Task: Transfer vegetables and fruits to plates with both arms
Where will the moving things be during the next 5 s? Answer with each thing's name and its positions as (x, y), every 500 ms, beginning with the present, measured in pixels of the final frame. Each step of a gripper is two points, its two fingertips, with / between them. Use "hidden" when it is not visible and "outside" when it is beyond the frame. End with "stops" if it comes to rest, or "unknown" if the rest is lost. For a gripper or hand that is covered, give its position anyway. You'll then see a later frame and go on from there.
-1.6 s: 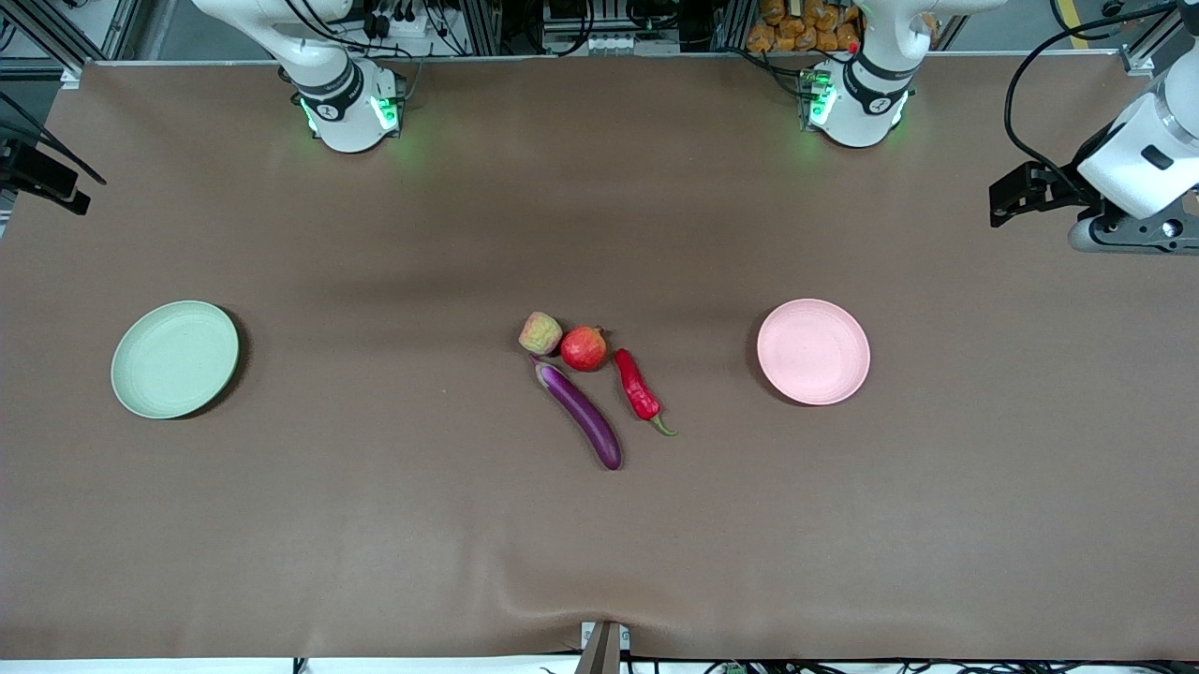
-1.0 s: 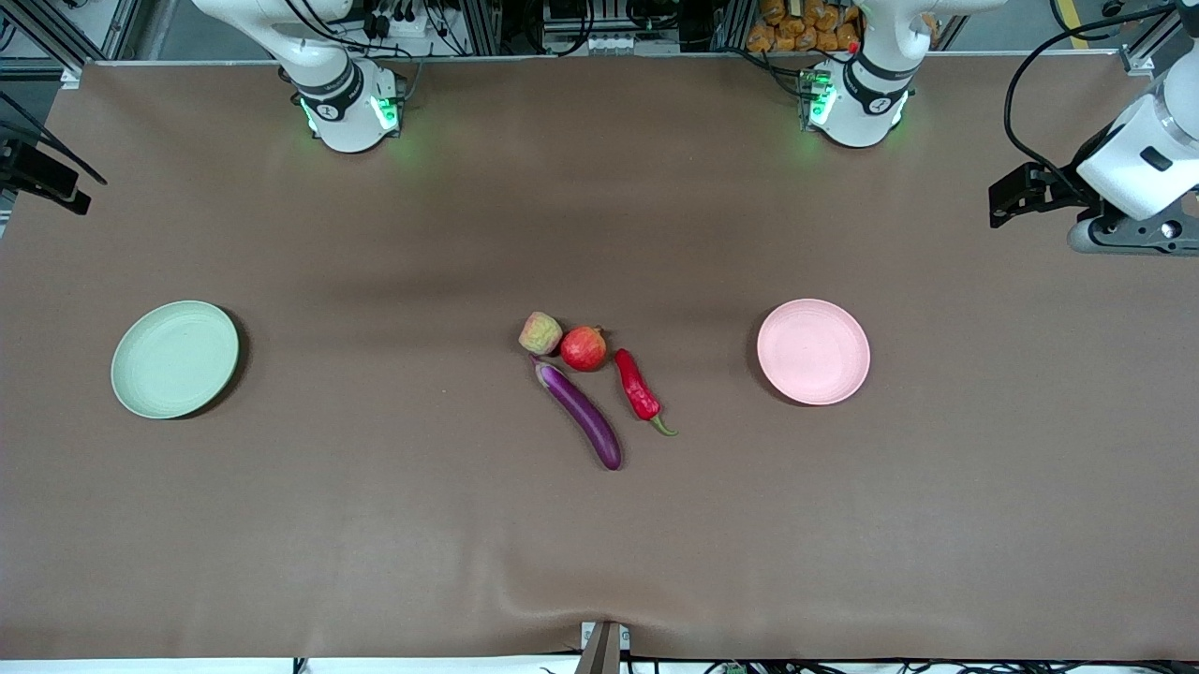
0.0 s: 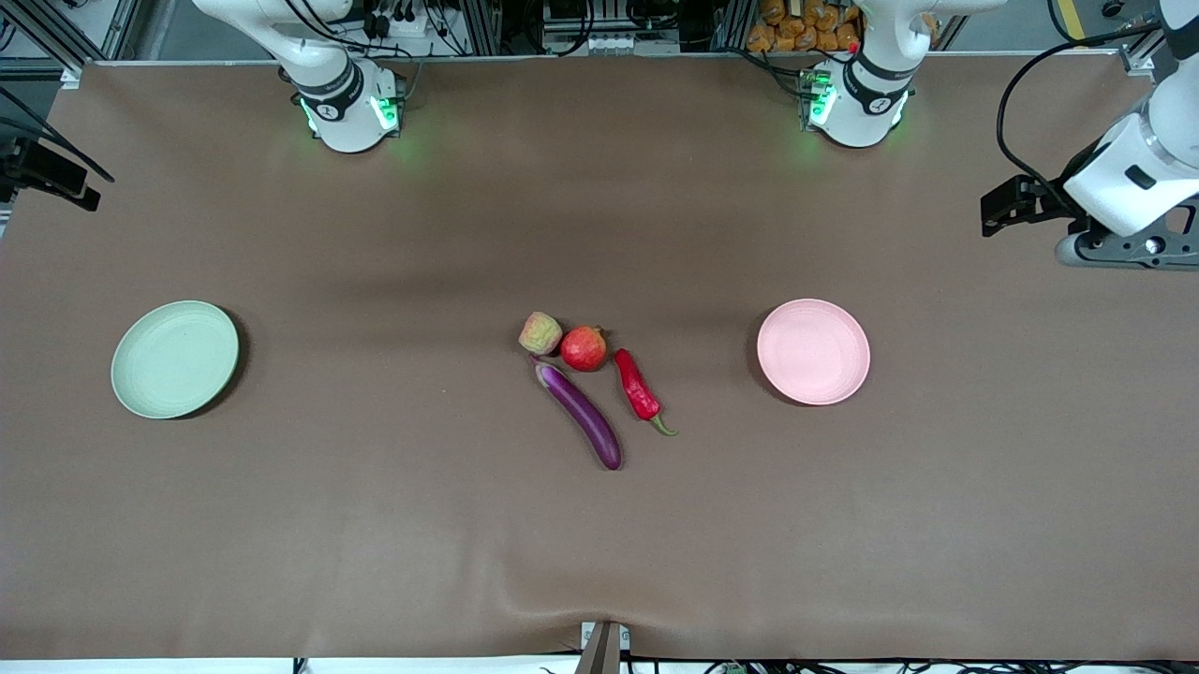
robot's left gripper: (987, 231)/(1067, 234) (982, 269)/(1062, 271) (982, 317)/(1062, 318) (922, 356)/(996, 350) (811, 420)/(870, 399) (688, 432)/(735, 396) (592, 409)/(633, 371) (571, 420)/(604, 384) (566, 435)/(600, 404) (562, 433)/(595, 406) (569, 427)/(584, 416)

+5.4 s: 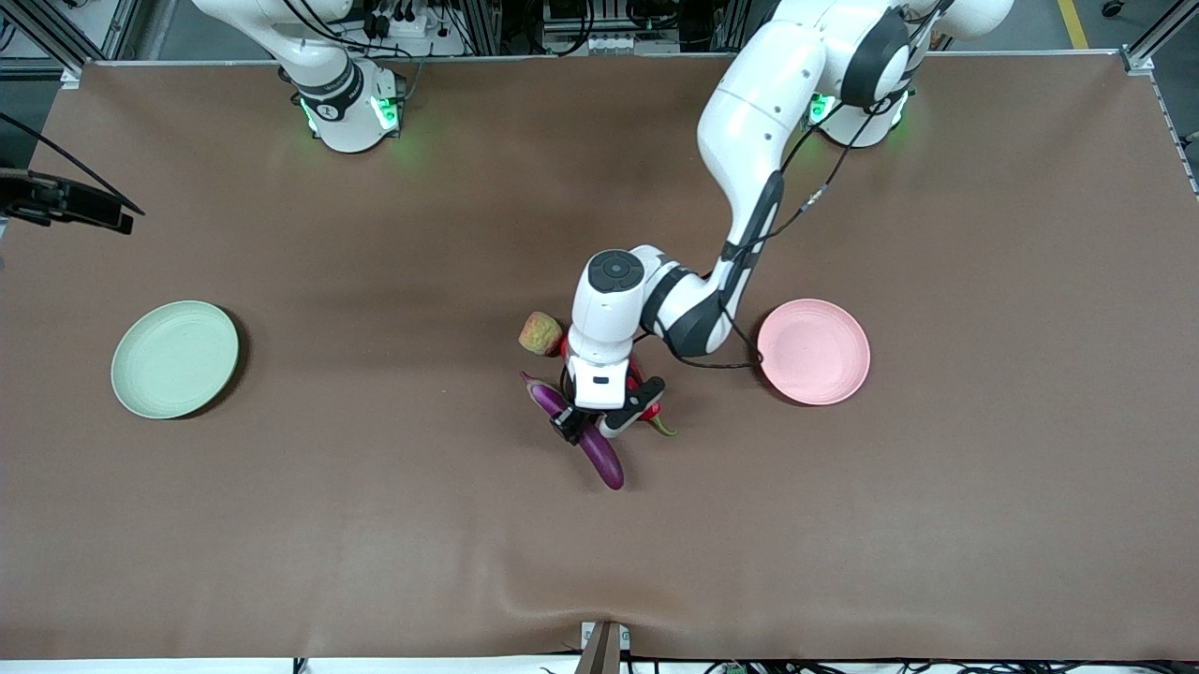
purple eggplant: (579, 431) (644, 451) (697, 423) (749, 382) (797, 362) (826, 350) (833, 346) stops
pale yellow-green peach: (540, 333) (540, 333) (540, 333) (540, 333) (540, 333) (540, 333) (540, 333) (488, 326) (391, 314) (290, 310) (181, 324)
robot's left gripper: (572, 443)/(586, 431) (640, 464)/(653, 448) (689, 440)/(704, 424) (739, 387)/(754, 371) (788, 371)/(799, 355) (836, 365)/(844, 349) (832, 351)/(845, 338) (823, 353)/(842, 348) (822, 355)/(841, 354) (817, 360)/(836, 359) (805, 358)/(850, 356)
robot's right gripper: (54, 219)/(129, 226) (124, 268)/(191, 272) (292, 278)/(348, 295) (438, 291)/(487, 315) (492, 312)/(531, 343) (513, 314)/(548, 347) (519, 315)/(553, 348) (523, 320)/(547, 343) (424, 296)/(454, 319) (236, 303)/(272, 314) (130, 324)/(167, 323)

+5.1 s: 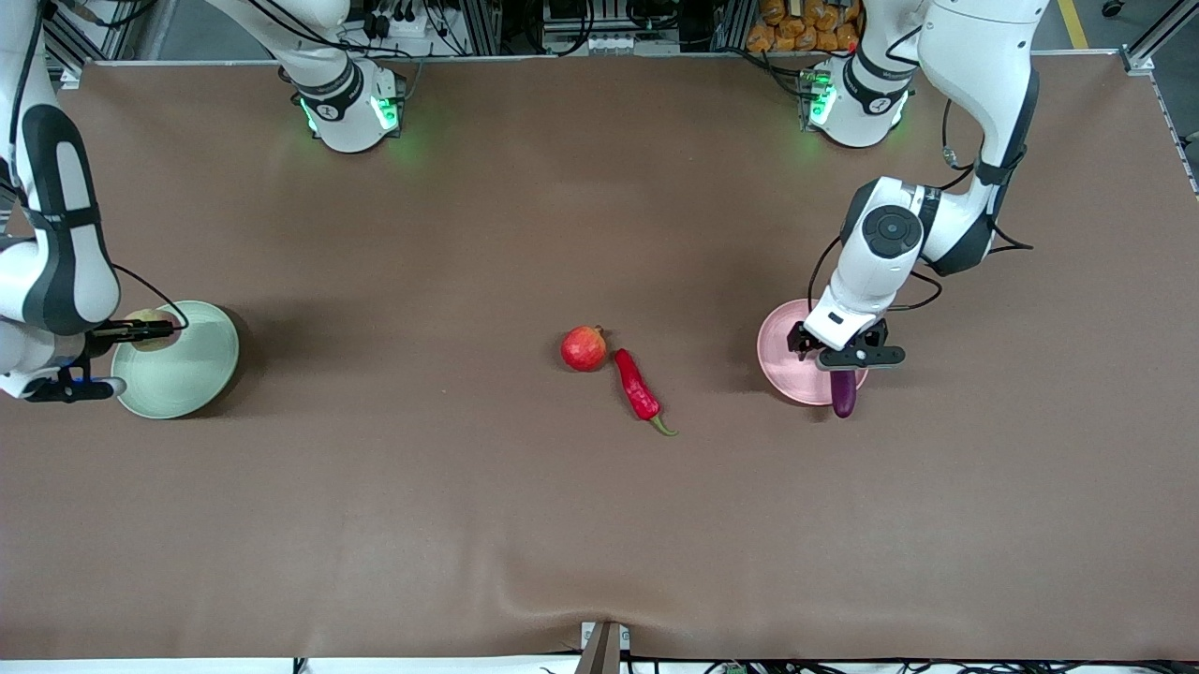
red chili pepper: (639, 389) (639, 389) (639, 389) (639, 389) (639, 389) (640, 389) (641, 388) (644, 389) (661, 403) hidden hidden
pale yellow-green peach: (150, 328) (159, 324) (168, 321) (176, 318) hidden hidden hidden hidden (176, 318) stops
robot's left gripper: (803, 358)/(852, 355) (805, 361)/(857, 357) (779, 364)/(834, 359) (702, 397)/(752, 377) (634, 413)/(671, 382) (637, 411)/(675, 382) (624, 405)/(662, 376) (633, 401)/(648, 389) (651, 419)/(665, 408) (693, 404)/(708, 393) (753, 338)/(771, 330)
robot's right gripper: (129, 329)/(166, 327) (122, 337)/(169, 333) (146, 320)/(192, 318) (178, 306)/(224, 311) (206, 296)/(252, 309) (250, 290)/(293, 313) (324, 287)/(368, 317) (374, 292)/(413, 330) (434, 296)/(467, 338) (501, 307)/(525, 352) (558, 324)/(574, 368)

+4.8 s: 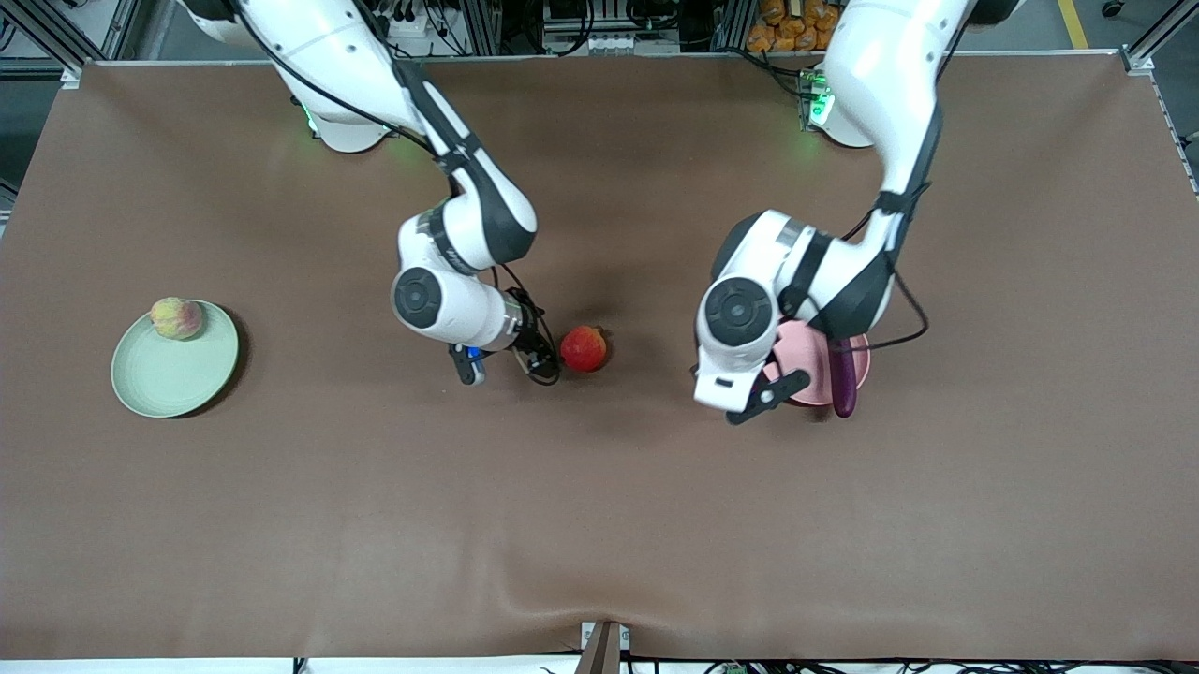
red pomegranate: (585, 348) (585, 348) (585, 347) (525, 326) (397, 309) (228, 311) (166, 331) (177, 340) (190, 349) stops
robot's left gripper: (723, 371)/(740, 361) (776, 326)/(795, 321) (781, 360)/(801, 358) (786, 370)/(805, 369) (788, 365)/(809, 364) (782, 366)/(833, 365) (796, 361)/(851, 363) (880, 352)/(944, 348) (954, 302)/(1026, 296) (955, 233)/(1030, 233) (966, 197)/(1045, 203)
robot's right gripper: (540, 315)/(559, 359) (574, 326)/(588, 370) (583, 327)/(596, 362) (532, 309)/(552, 344) (382, 294)/(415, 322) (210, 300)/(249, 313) (139, 323)/(181, 330) (129, 331)/(180, 339) (145, 308)/(195, 312) (109, 327)/(174, 320) (24, 235)/(102, 222)

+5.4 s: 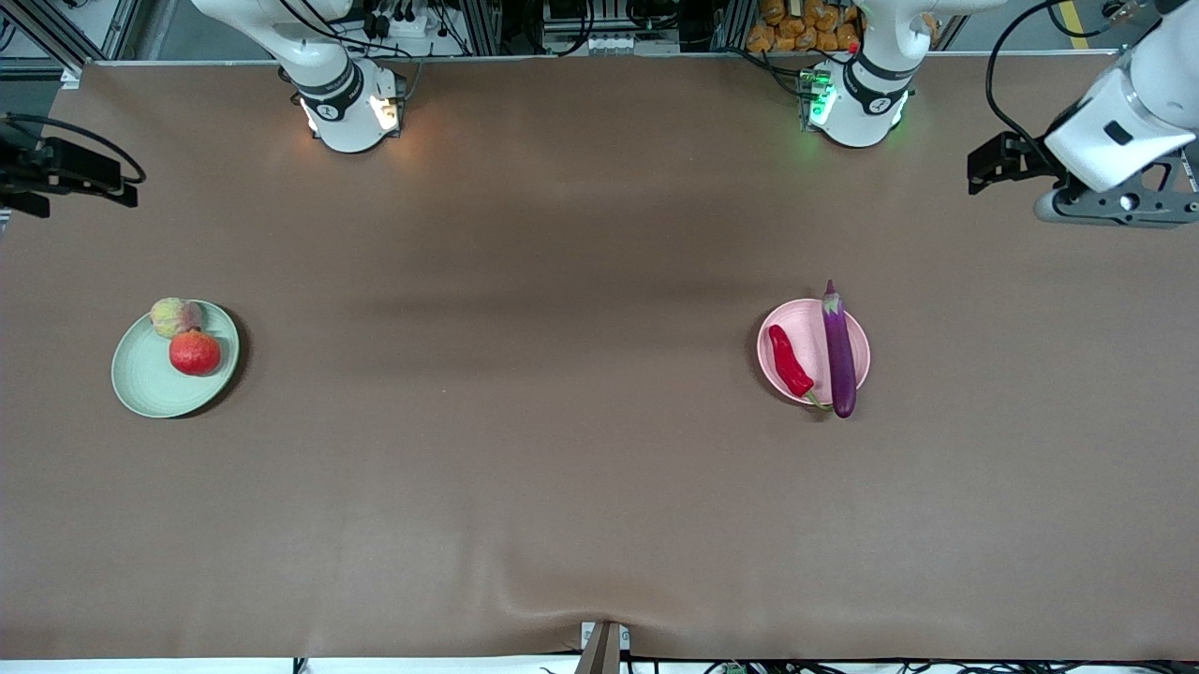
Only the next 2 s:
robot's left gripper: (974, 190)/(1051, 194) (1007, 213)/(1087, 213) (1021, 203)/(1103, 204) (1018, 200)/(1100, 202) (999, 196)/(1080, 201)
robot's right gripper: (53, 208)/(134, 198) (48, 188)/(129, 174) (26, 190)/(110, 170) stops

